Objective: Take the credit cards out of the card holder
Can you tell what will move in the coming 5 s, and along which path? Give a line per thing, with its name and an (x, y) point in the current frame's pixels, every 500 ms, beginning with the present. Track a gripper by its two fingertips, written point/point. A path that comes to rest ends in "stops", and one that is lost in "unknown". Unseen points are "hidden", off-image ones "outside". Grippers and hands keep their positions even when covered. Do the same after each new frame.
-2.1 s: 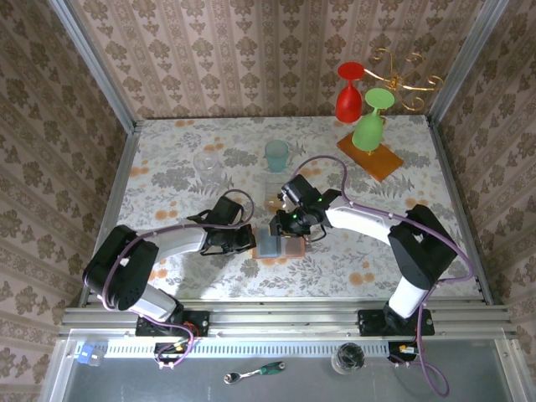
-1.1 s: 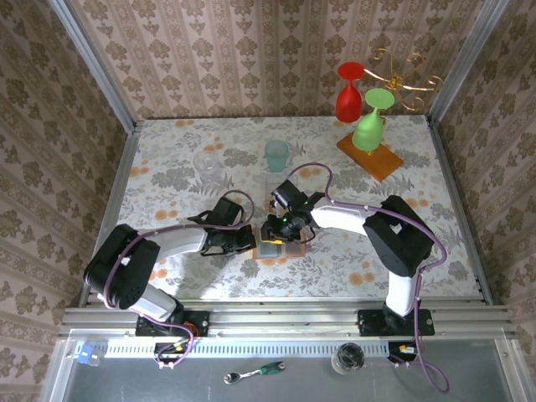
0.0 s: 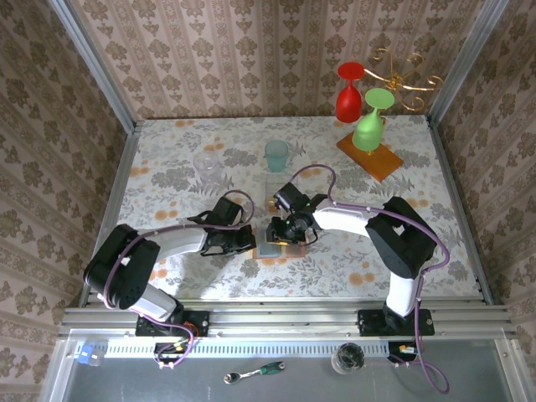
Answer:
robot's left gripper: (254, 246)/(254, 246) (254, 246)/(254, 246) (253, 246)/(253, 246) (257, 239)/(259, 237) (263, 240)/(266, 238) (267, 238)/(270, 236) (272, 235)/(275, 233) (282, 232)/(286, 230) (294, 234)/(298, 231) (286, 230)/(290, 227) (271, 230)/(275, 227)
robot's right gripper: (269, 241)/(277, 242) (271, 241)/(279, 242) (275, 242)/(282, 243) (276, 242)/(283, 243) (277, 243)/(284, 244) (277, 242)/(285, 243) (285, 231)/(292, 233) (297, 228)/(304, 230) (301, 228)/(309, 230) (297, 234)/(304, 236) (293, 240)/(305, 241)

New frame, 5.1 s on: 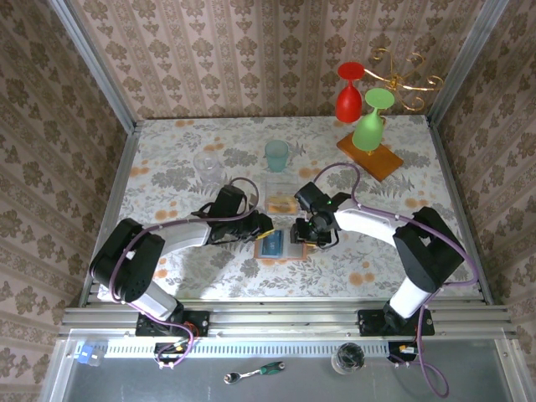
robot's left gripper: (270, 231)/(274, 228) (268, 232)/(272, 229) (261, 234)/(265, 231) (253, 242)/(257, 239) (253, 244)/(257, 242) (256, 243)/(259, 241) (256, 243)/(259, 241) (256, 243)/(259, 242) (256, 243)/(259, 242) (260, 239)/(261, 239) (263, 242)/(264, 242)
robot's right gripper: (295, 241)/(308, 242) (298, 244)/(308, 245) (296, 242)/(303, 242) (294, 236)/(302, 237) (279, 229)/(286, 231) (269, 236)/(277, 237) (271, 240)/(277, 241) (273, 241)/(279, 242) (277, 240)/(283, 241) stops

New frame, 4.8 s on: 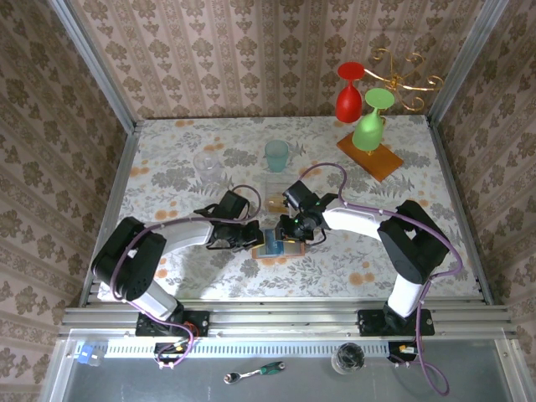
blue credit card: (274, 241) (274, 241) (275, 241) (275, 241) (275, 240) (281, 240) (285, 238) (290, 237) (294, 219) (290, 205) (286, 191)
robot's left gripper: (262, 243)/(263, 242) (263, 242)/(264, 242) (265, 240)/(265, 240) (265, 241)/(265, 241) (265, 241)/(265, 241) (264, 242)/(265, 241) (264, 241)/(264, 241) (263, 239)/(264, 239) (254, 231)/(255, 231) (247, 237)/(247, 236) (245, 235)/(245, 235)
robot's right gripper: (278, 238)/(285, 239) (281, 240)/(288, 241) (279, 240)/(285, 241) (278, 239)/(284, 240) (278, 238)/(282, 239) (286, 238)/(289, 239) (288, 235)/(290, 235) (292, 233)/(293, 234) (296, 217)/(297, 217) (297, 206)/(297, 206) (289, 188)/(290, 187)

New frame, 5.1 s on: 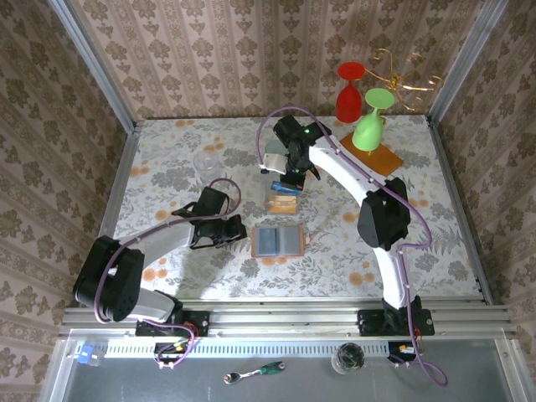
robot's left gripper: (245, 236)/(245, 235) (243, 233)/(243, 233) (243, 233)/(243, 233) (243, 233)/(244, 233) (244, 232)/(244, 232) (246, 230)/(247, 230) (252, 241)/(252, 241) stops
robot's right gripper: (287, 185)/(288, 184) (284, 183)/(285, 182) (284, 182)/(285, 179) (285, 183)/(285, 182) (284, 180)/(285, 180) (291, 178)/(292, 177) (283, 208)/(284, 207) (277, 227)/(281, 227) (273, 235)/(277, 236) (266, 239)/(273, 240) (263, 239)/(269, 241)

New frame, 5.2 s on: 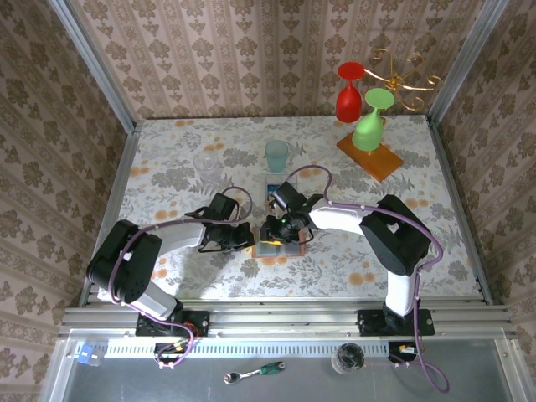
robot's left gripper: (253, 244)/(254, 244) (253, 244)/(254, 244) (253, 244)/(254, 244) (255, 239)/(255, 239) (264, 238)/(266, 238) (266, 241)/(269, 239) (268, 239)/(270, 238) (270, 234)/(273, 233) (276, 234)/(283, 231) (285, 235)/(292, 232) (286, 235)/(294, 232)
robot's right gripper: (263, 240)/(269, 241) (267, 240)/(274, 241) (273, 242)/(280, 243) (274, 241)/(280, 242) (273, 240)/(279, 242) (273, 240)/(279, 242) (273, 238)/(279, 240) (279, 227)/(284, 229) (290, 225)/(296, 228) (298, 224)/(304, 227) (299, 224)/(305, 227)

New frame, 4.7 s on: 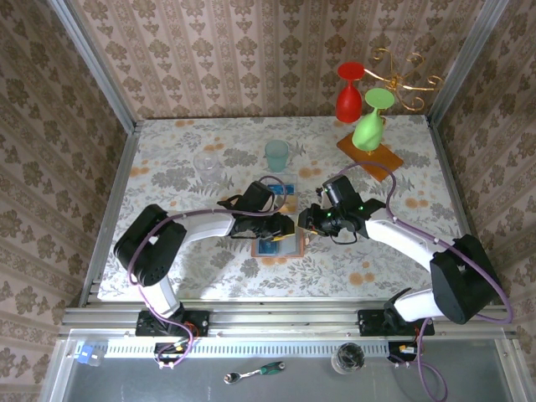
robot's left gripper: (286, 235)/(294, 232) (286, 234)/(294, 231) (270, 232)/(277, 229) (254, 239)/(260, 236) (256, 239)/(258, 238) stops
robot's right gripper: (299, 224)/(305, 227) (298, 225)/(304, 228) (287, 236)/(293, 238) (276, 236)/(281, 237) (277, 239)/(282, 241) (278, 241)/(283, 242) (277, 239)/(282, 240) (272, 237)/(278, 239) (272, 239)/(276, 240) (271, 239)/(277, 241) (275, 239)/(281, 241)

